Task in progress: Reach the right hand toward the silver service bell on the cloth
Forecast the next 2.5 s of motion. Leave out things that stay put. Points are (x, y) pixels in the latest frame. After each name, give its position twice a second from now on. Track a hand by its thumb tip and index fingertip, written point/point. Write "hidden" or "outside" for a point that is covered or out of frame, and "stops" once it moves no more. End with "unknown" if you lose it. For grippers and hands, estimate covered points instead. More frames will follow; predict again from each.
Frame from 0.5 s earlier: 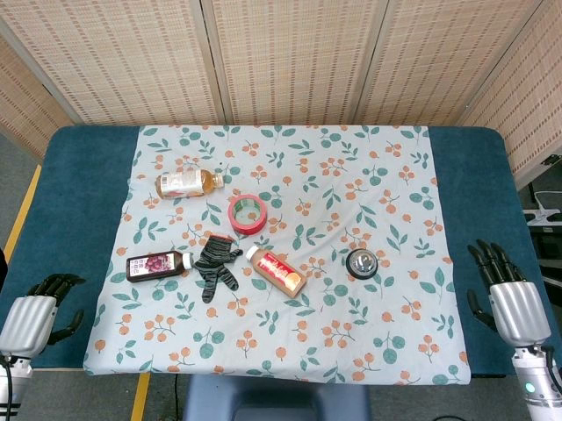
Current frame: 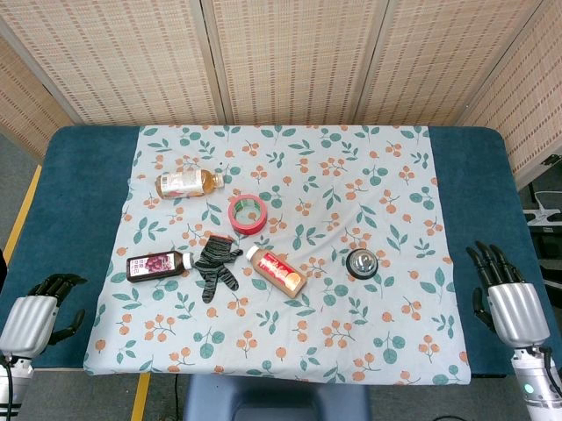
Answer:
right robot hand: (478, 289)/(467, 248) (442, 281)/(421, 241) (407, 276)/(384, 242) (384, 274)/(361, 244) (376, 273)/(355, 243) (373, 273)/(350, 243)

